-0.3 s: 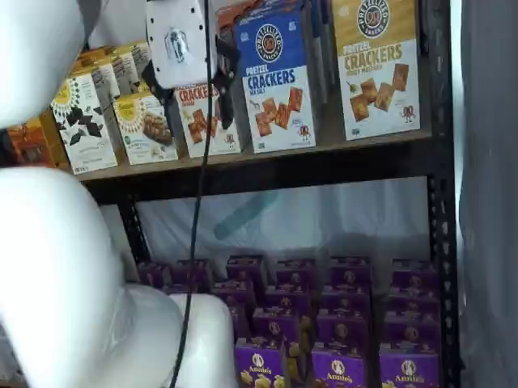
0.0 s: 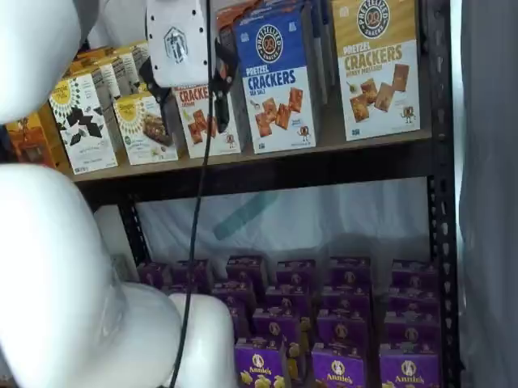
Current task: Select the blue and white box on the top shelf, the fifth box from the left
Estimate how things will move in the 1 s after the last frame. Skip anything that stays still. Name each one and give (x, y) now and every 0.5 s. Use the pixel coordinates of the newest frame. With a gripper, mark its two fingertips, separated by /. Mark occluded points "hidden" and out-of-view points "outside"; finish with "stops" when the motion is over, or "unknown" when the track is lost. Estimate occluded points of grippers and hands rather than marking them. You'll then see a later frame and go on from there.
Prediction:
robot gripper: (168, 136)/(222, 133) (177, 129)/(231, 122) (194, 103)/(244, 90)

